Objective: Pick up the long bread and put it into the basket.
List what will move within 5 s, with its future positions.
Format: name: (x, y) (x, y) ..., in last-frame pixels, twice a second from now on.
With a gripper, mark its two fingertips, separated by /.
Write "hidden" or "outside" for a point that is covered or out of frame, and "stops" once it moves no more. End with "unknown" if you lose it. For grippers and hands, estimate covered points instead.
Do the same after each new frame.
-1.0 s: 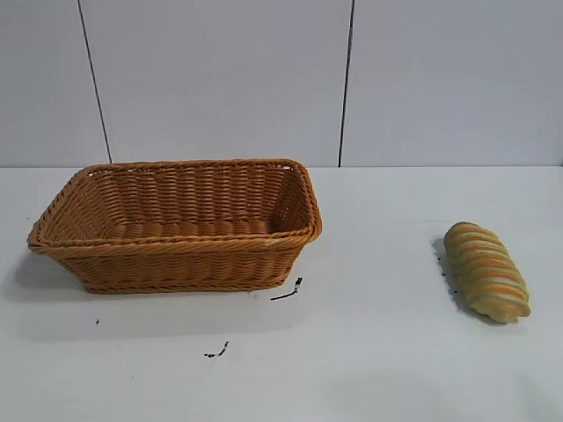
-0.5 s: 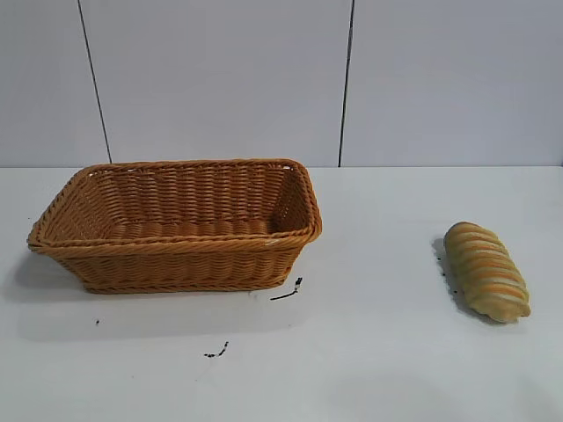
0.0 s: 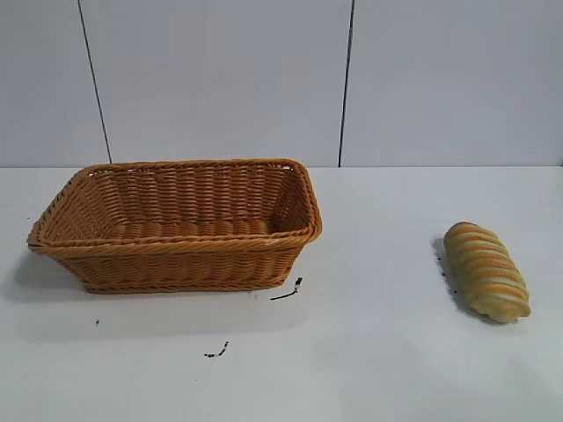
long striped bread: (486, 272) (486, 272) (486, 272) (486, 272) (486, 272) (486, 272) (486, 272) (486, 272) (486, 244) (486, 150) (439, 87)
black robot gripper: outside outside (509, 177)/(561, 173) (471, 239)/(548, 237) (450, 267)/(534, 266) (441, 268)/(523, 267) (439, 268)/(519, 266) (446, 275)/(516, 269) (464, 246)/(510, 233) (464, 154)/(512, 138) (419, 95)/(462, 77)

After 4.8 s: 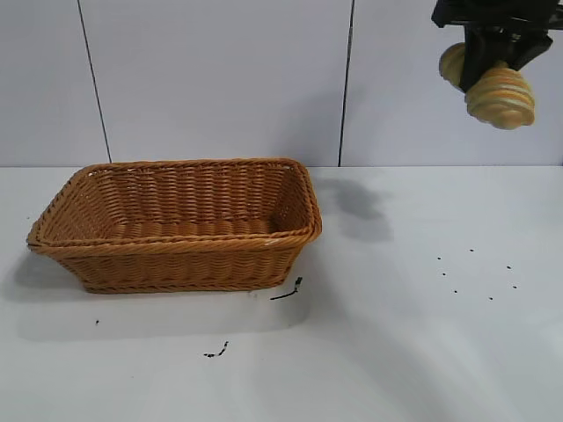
long striped bread: (486, 85) (337, 90) (188, 95) (179, 171) (165, 218) (159, 237) stops
black robot gripper: (464, 91)/(513, 73) (322, 102)/(355, 86) (179, 113)/(197, 98) (181, 193)/(190, 176) (162, 221)/(182, 206) (161, 172)/(187, 153) (245, 131)/(285, 114) (368, 117)/(430, 107) (447, 90)/(526, 85) outside outside

